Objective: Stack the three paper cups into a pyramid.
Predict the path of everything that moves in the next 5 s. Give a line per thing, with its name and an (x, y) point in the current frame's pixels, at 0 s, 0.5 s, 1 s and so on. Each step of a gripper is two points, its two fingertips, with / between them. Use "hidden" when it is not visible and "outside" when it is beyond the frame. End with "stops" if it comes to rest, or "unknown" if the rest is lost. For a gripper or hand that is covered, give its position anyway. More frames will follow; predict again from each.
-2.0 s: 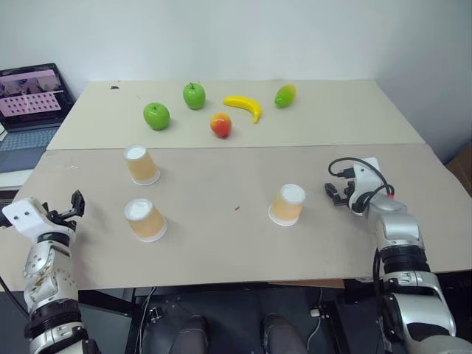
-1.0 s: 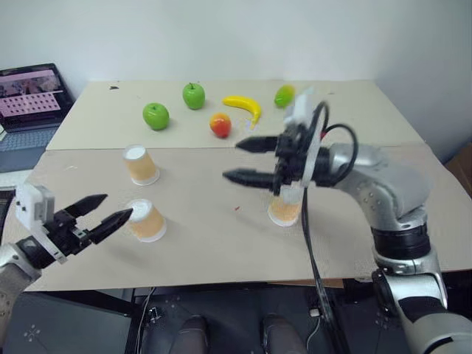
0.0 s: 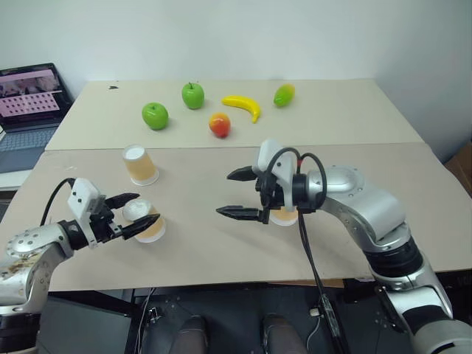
tan paper cup: (146, 220) (146, 217) (211, 165) (231, 197) (231, 197) (232, 197) stops
tan paper cup: (142, 164) (142, 164) (142, 164) (142, 164) (143, 164) (148, 162) (154, 157) (158, 153) (151, 154) stops
left gripper: (140, 195)/(160, 215) (145, 194)/(159, 209) (214, 143)/(223, 162) (240, 176)/(244, 195) (219, 139)/(231, 159) (174, 104)/(199, 116) (129, 140)/(157, 142) (132, 146)/(161, 145) (123, 141)/(154, 138) (127, 149)/(157, 148) (130, 149)/(159, 149)
right gripper: (226, 178)/(215, 210) (228, 175)/(216, 207) (238, 161)/(223, 190) (252, 159)/(234, 186) (250, 159)/(232, 186) (246, 160)/(228, 186) (241, 160)/(224, 186) (246, 159)/(228, 184) (248, 159)/(230, 184) stops

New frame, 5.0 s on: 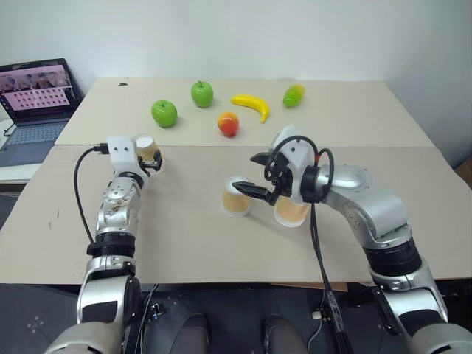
tan paper cup: (149, 155) (152, 153) (153, 153) (191, 178) (200, 193) (211, 198) stops
left gripper: (130, 149)/(159, 149) (135, 142)/(163, 141) (140, 140)/(159, 139) (179, 159)/(201, 170) (198, 170)/(211, 190) (212, 176)/(224, 198) (214, 175)/(222, 200) (201, 169)/(205, 198) (198, 161)/(202, 192) stops
right gripper: (249, 159)/(232, 184) (251, 159)/(232, 184) (252, 159)/(234, 184) (257, 164)/(238, 187) (261, 164)/(241, 186) (265, 163)/(244, 185) (269, 162)/(248, 184) (284, 167)/(264, 189) (313, 184)/(295, 205) (300, 186)/(282, 207) (295, 182)/(281, 199)

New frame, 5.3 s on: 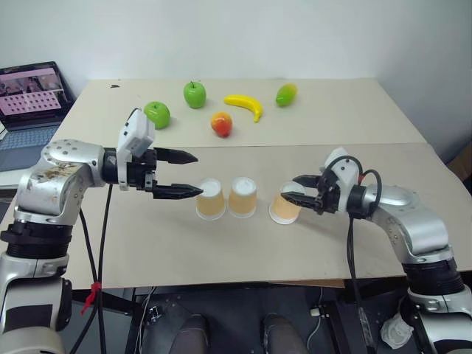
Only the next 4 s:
tan paper cup: (288, 203) (287, 162) (246, 147) (221, 155) (217, 166) (217, 170) (217, 170) (220, 170) (226, 171)
left gripper: (198, 160)/(204, 191) (200, 160)/(205, 191) (205, 162)/(211, 193) (204, 166)/(210, 197) (188, 166)/(195, 197) (180, 166)/(187, 196) (180, 166)/(187, 196) (166, 158)/(181, 184) (139, 150)/(165, 168)
right gripper: (292, 179)/(280, 194) (293, 134)/(280, 154) (241, 114)/(237, 136) (209, 122)/(211, 145) (204, 137)/(206, 158) (204, 142)/(206, 162) (204, 137)/(205, 162) (247, 74)/(236, 95) (327, 82)/(300, 98)

